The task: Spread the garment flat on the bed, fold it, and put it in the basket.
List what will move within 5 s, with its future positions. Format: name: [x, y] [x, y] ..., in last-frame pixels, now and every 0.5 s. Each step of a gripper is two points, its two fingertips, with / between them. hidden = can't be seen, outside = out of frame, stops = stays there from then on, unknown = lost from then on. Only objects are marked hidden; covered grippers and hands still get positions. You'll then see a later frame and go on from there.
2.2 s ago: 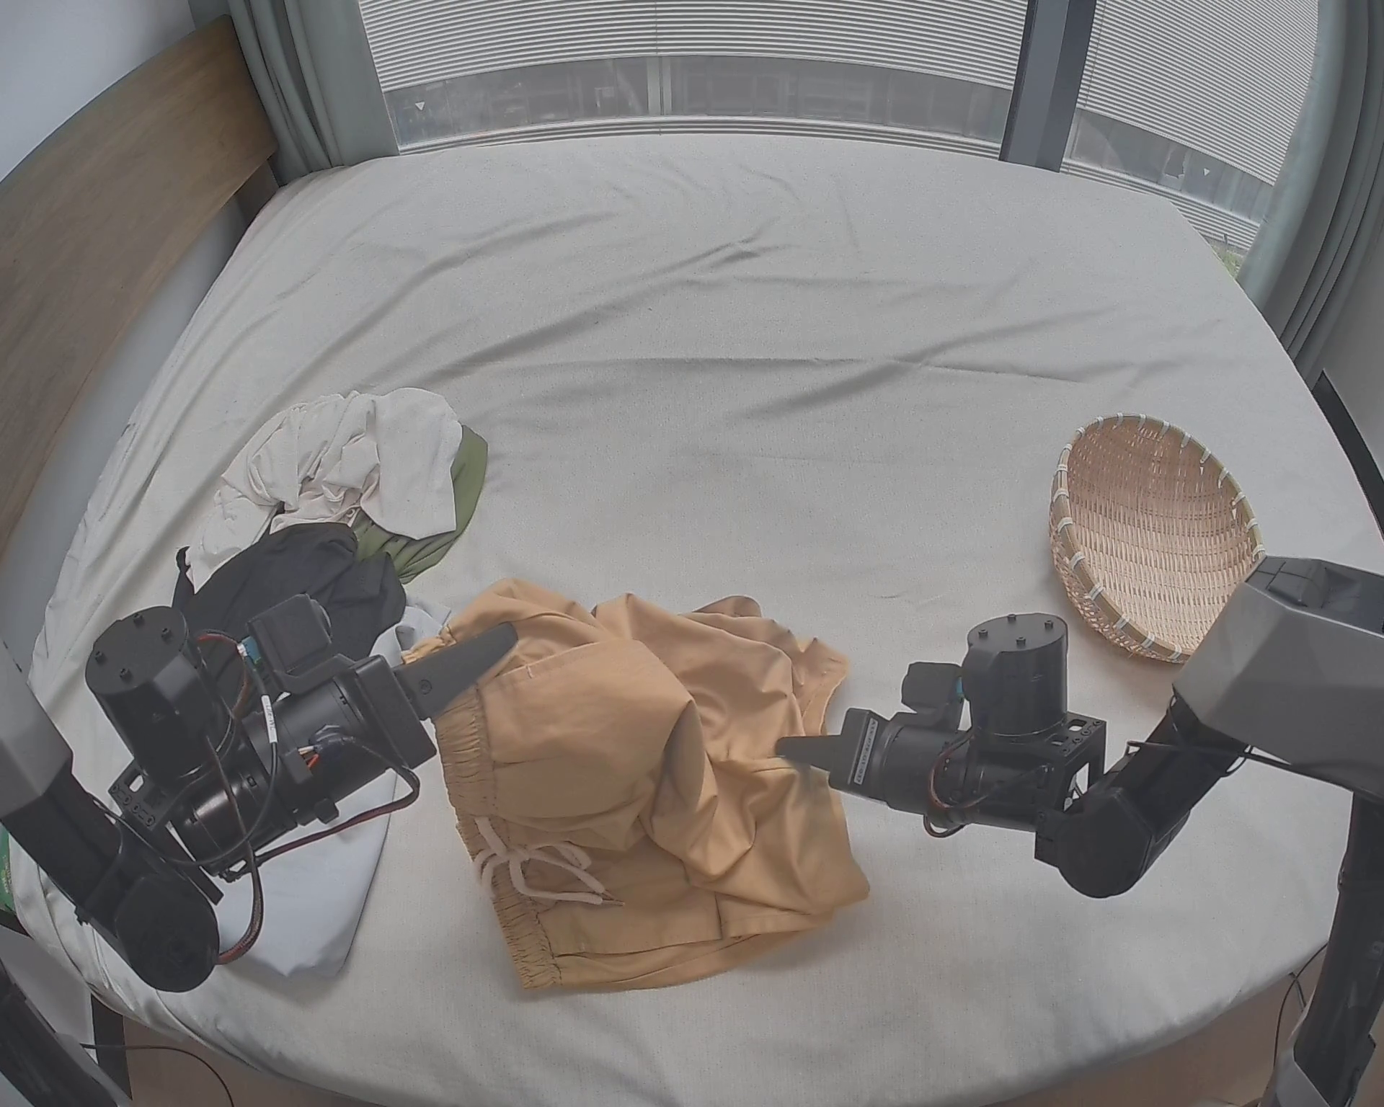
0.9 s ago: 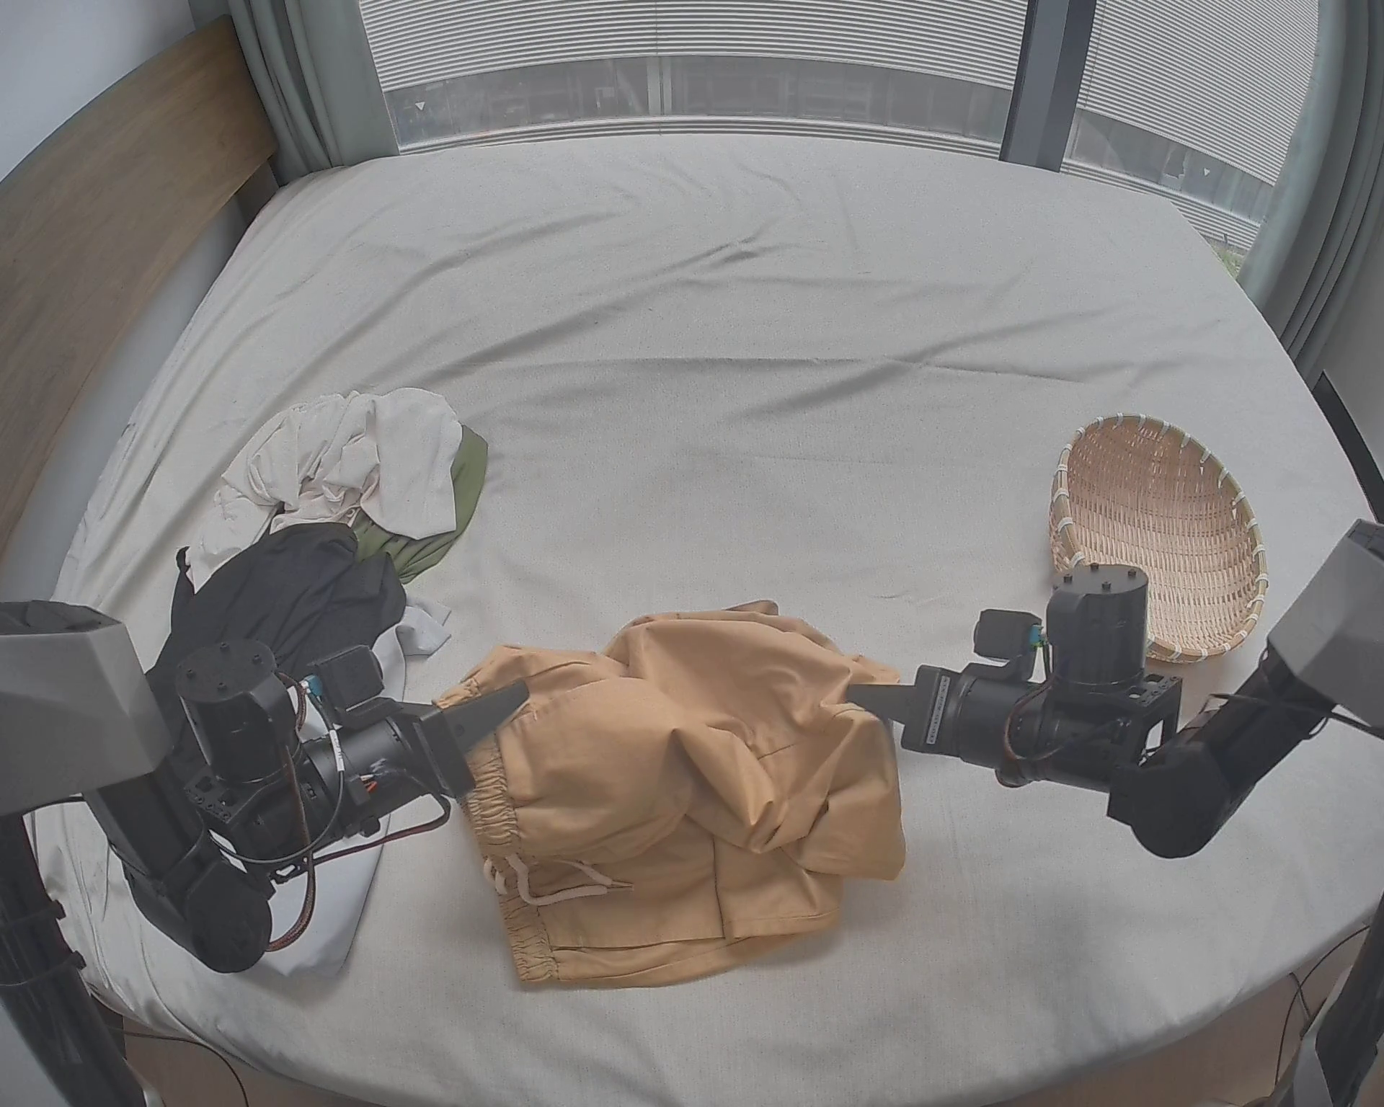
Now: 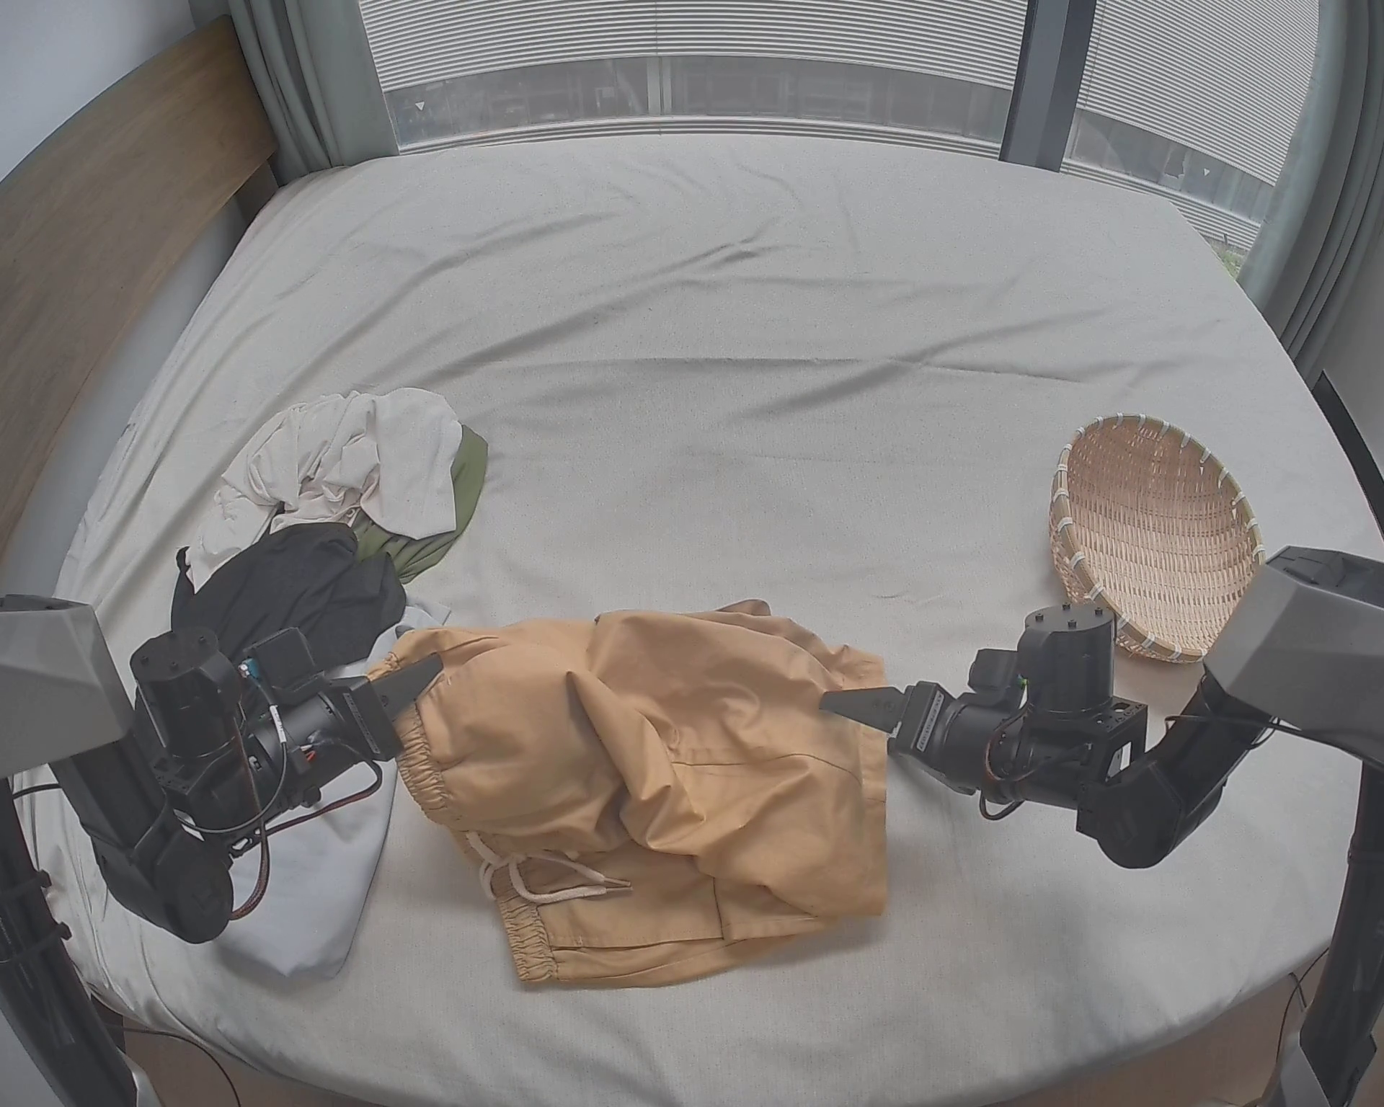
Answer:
robot's right gripper: [826, 689]/[889, 734] [844, 675]/[874, 711] [868, 702]/[871, 705] [957, 612]/[959, 616] [912, 689]/[949, 733] [839, 754]/[894, 799] [802, 714]/[840, 773] [850, 722]/[870, 785] [856, 752]/[888, 796] [825, 762]/[862, 802] [842, 787]/[844, 789]

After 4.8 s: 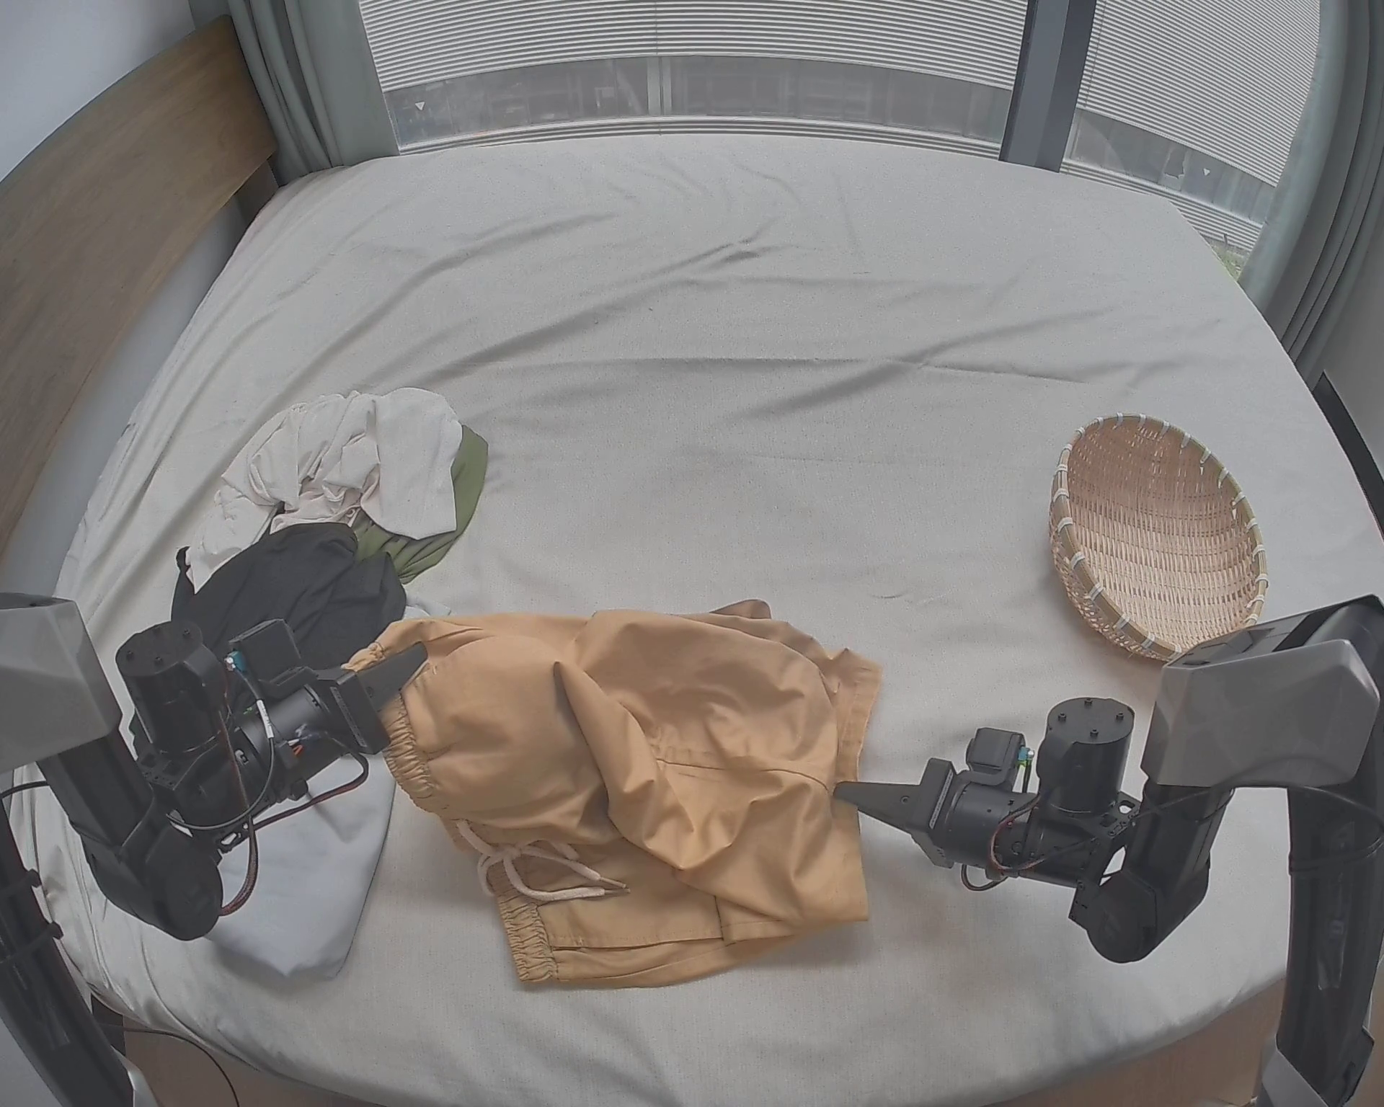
tan drawstring shorts: [638, 783] [638, 783] [644, 778] [644, 781] [644, 781] [645, 781] [645, 781] [646, 781] [651, 777] [663, 767] [675, 757]
robot's left gripper: [418, 651]/[422, 650] [419, 651]/[423, 651] [417, 653]/[421, 653] [424, 657]/[428, 657] [427, 659]/[431, 659] [425, 658]/[429, 658] [425, 657]/[429, 657] [427, 657]/[431, 657] [430, 657]/[434, 657] [439, 662]/[443, 662] [517, 589]/[521, 590]
robot's right gripper: [841, 785]/[844, 787] [855, 778]/[856, 780] [882, 726]/[883, 729] [855, 720]/[873, 763] [854, 711]/[874, 761] [882, 657]/[893, 711] [862, 706]/[882, 751] [821, 757]/[852, 788] [812, 736]/[838, 761] [828, 752]/[829, 753] [937, 628]/[937, 630]

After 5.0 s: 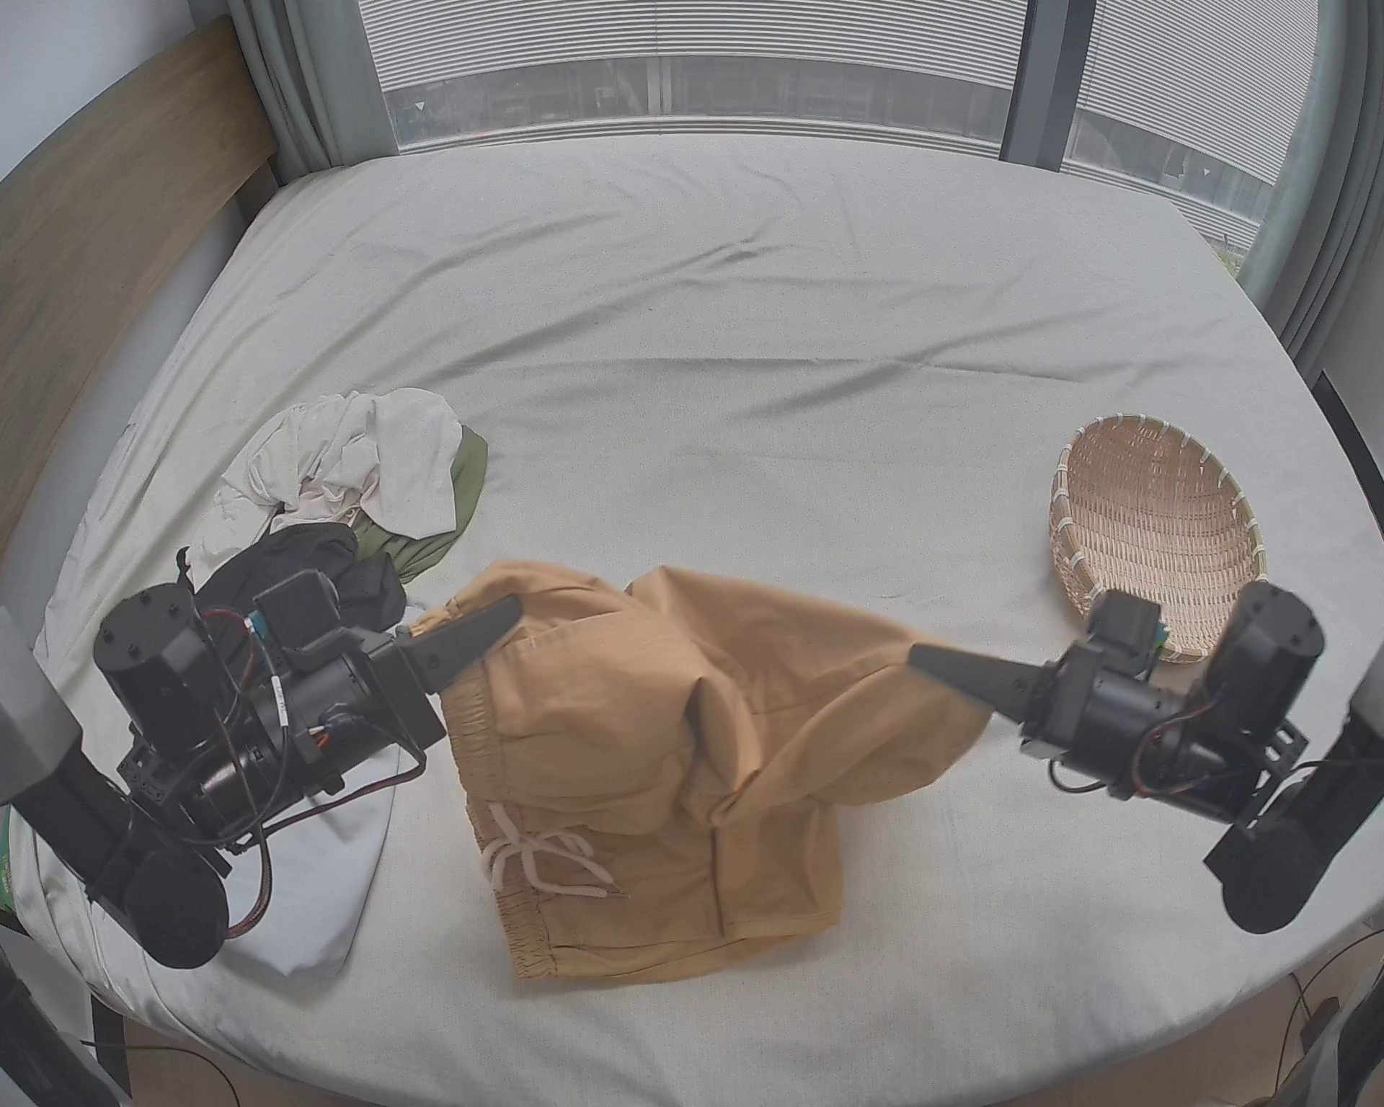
tan drawstring shorts: [675, 757] [698, 609] [720, 540] [774, 480] [768, 545] [735, 573] [738, 565] [742, 558] [757, 566] [758, 589] [752, 599]
robot's left gripper: [517, 589]/[521, 590] [428, 370]/[430, 369] [367, 313]/[368, 311] [354, 319]/[355, 316] [371, 426]/[372, 424] [383, 397]/[385, 394] [437, 369]/[440, 367] [459, 369]/[461, 367] [466, 378]/[487, 362] [425, 407]/[478, 357] [402, 608]/[458, 577]
robot's right gripper: [937, 628]/[937, 630] [1108, 417]/[1107, 421] [1169, 329]/[1169, 333] [1239, 194]/[1238, 198] [1200, 323]/[1200, 326] [1122, 391]/[1122, 393] [1079, 370]/[1080, 372] [1058, 344]/[1059, 346] [1046, 344]/[1050, 349] [1029, 319]/[1066, 358] [988, 425]/[1030, 455]

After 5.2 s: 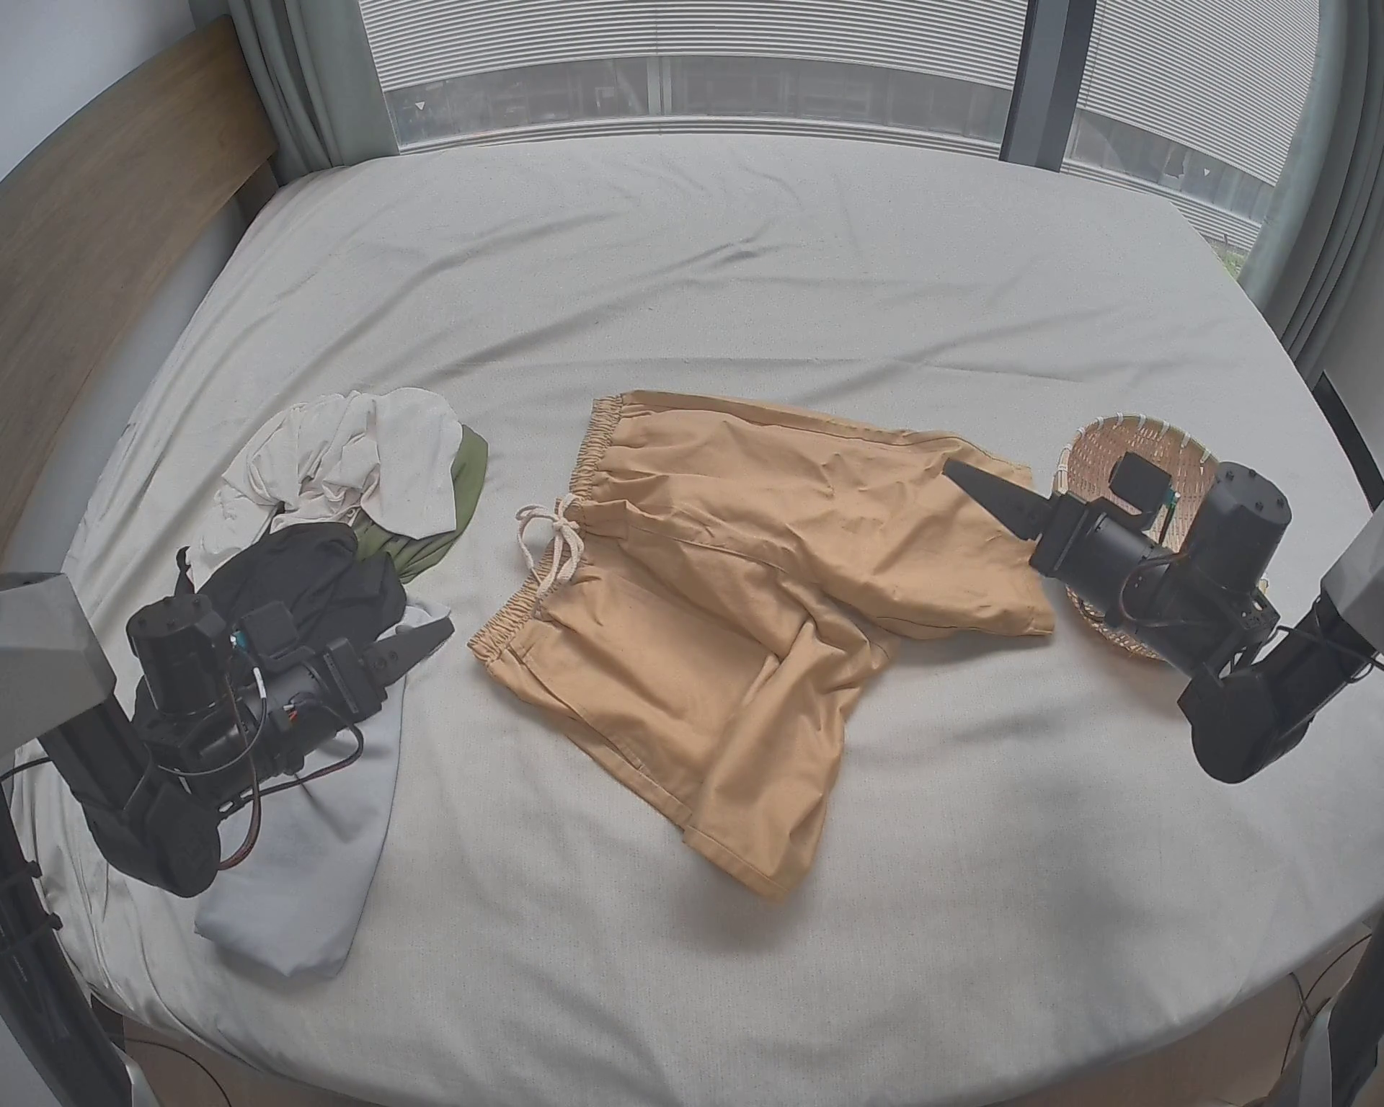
tan drawstring shorts: [752, 599] [752, 599] [752, 599] [751, 601] [738, 613] [698, 655] [696, 662] stops
robot's left gripper: [389, 662]/[445, 634] [435, 660]/[492, 628] [482, 660]/[544, 631] [506, 641]/[542, 624] [475, 660]/[480, 658] [404, 725]/[410, 723] [352, 730]/[416, 707] [425, 671]/[490, 653] [510, 717]/[588, 718] [517, 747]/[598, 750] [508, 765]/[589, 767]
robot's right gripper: [949, 463]/[996, 484] [910, 485]/[962, 502] [928, 497]/[977, 510] [932, 511]/[981, 522] [931, 533]/[981, 543] [915, 608]/[968, 615] [888, 655]/[943, 659] [850, 712]/[909, 714] [796, 756]/[858, 754] [837, 748]/[841, 748] [864, 722]/[868, 722]

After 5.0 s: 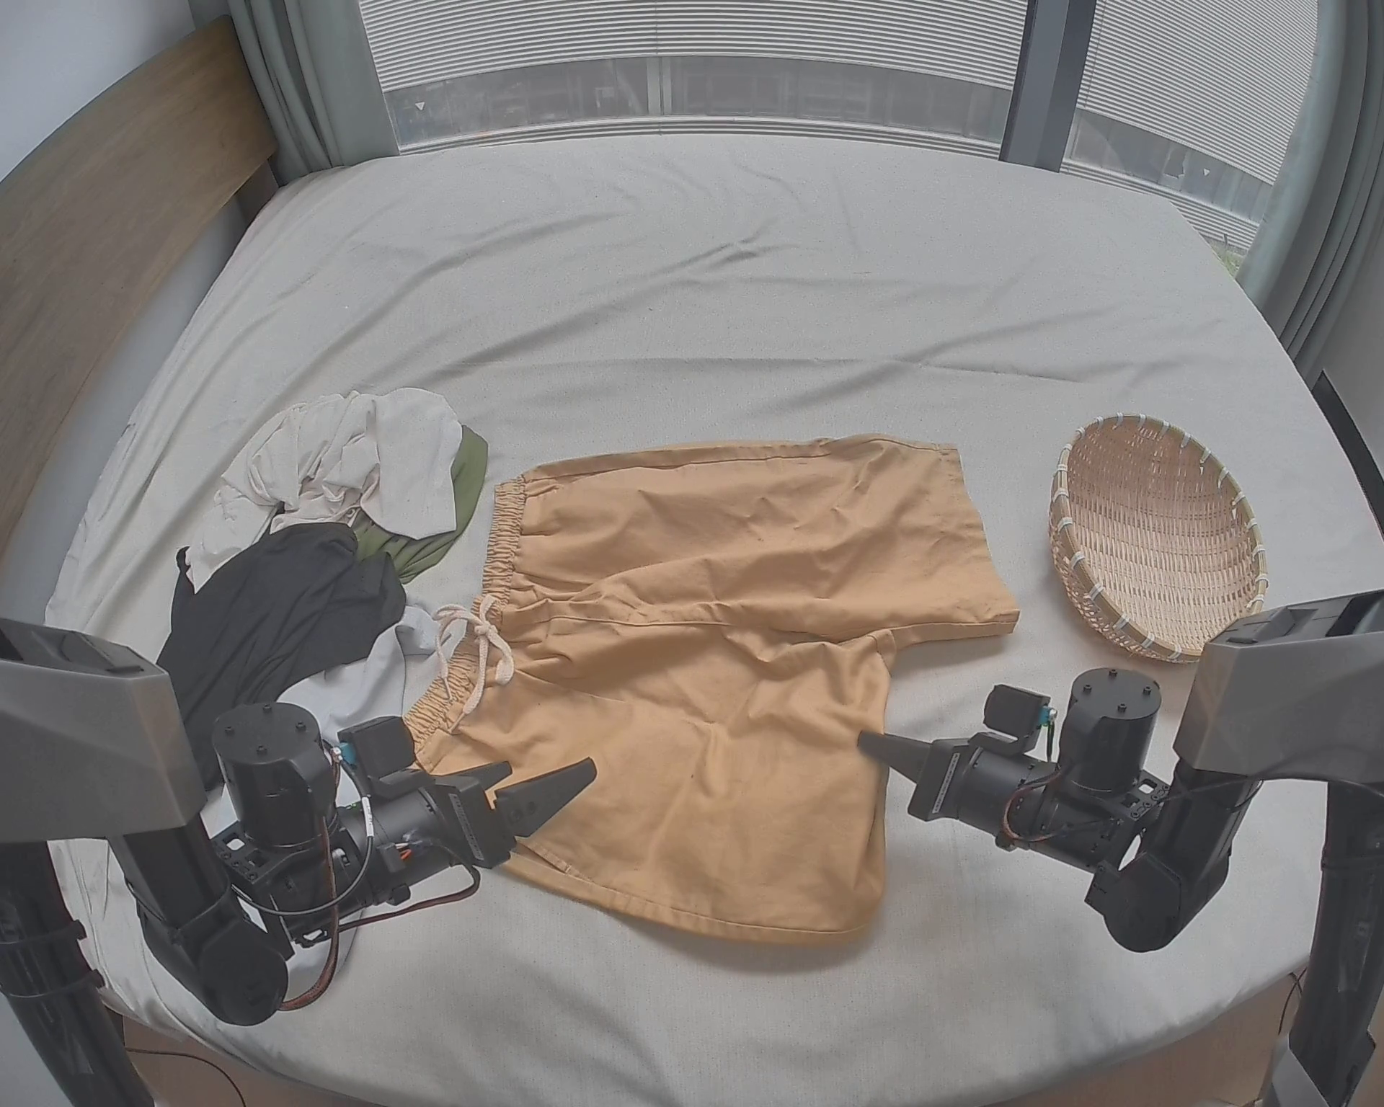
tan drawstring shorts: [705, 666] [701, 661] [696, 655] [696, 655] [696, 655] [695, 653] [691, 648] [686, 642] stops
robot's left gripper: [508, 765]/[589, 767] [511, 773]/[591, 776] [511, 780]/[593, 782] [498, 779]/[580, 779] [494, 775]/[574, 773] [493, 779]/[574, 777] [494, 786]/[574, 784] stops
robot's right gripper: [864, 722]/[868, 722] [777, 685]/[781, 684] [715, 704]/[773, 698] [810, 762]/[875, 746] [790, 797]/[844, 780] [795, 794]/[799, 792] [722, 775]/[725, 773] [661, 782]/[708, 777] [723, 733]/[773, 737] [776, 704]/[827, 732] [779, 689]/[827, 725]

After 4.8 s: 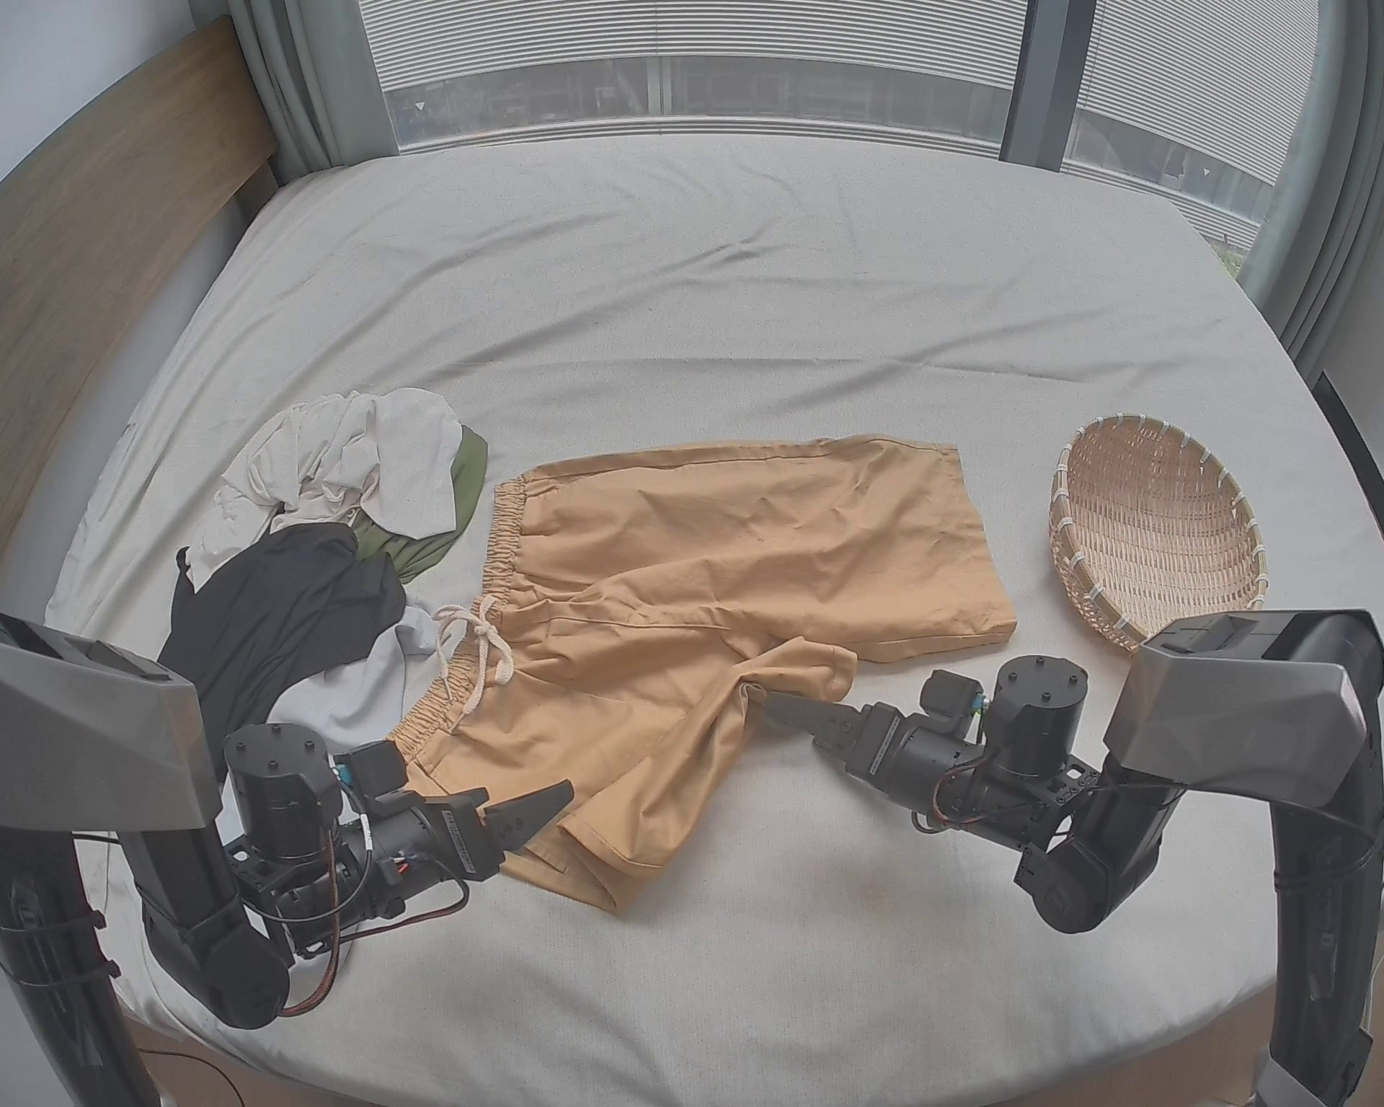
tan drawstring shorts: [683, 638] [683, 638] [683, 638] [690, 644] [694, 649] [699, 653] [704, 657] [709, 662] stops
robot's right gripper: [774, 693]/[822, 729] [783, 690]/[820, 719] [796, 702]/[798, 704] [895, 701]/[897, 703] [984, 672]/[986, 674] [855, 748]/[914, 770] [837, 771]/[849, 775] [927, 719]/[931, 721] [980, 682]/[984, 684] [928, 679]/[979, 705] [877, 727]/[937, 750]

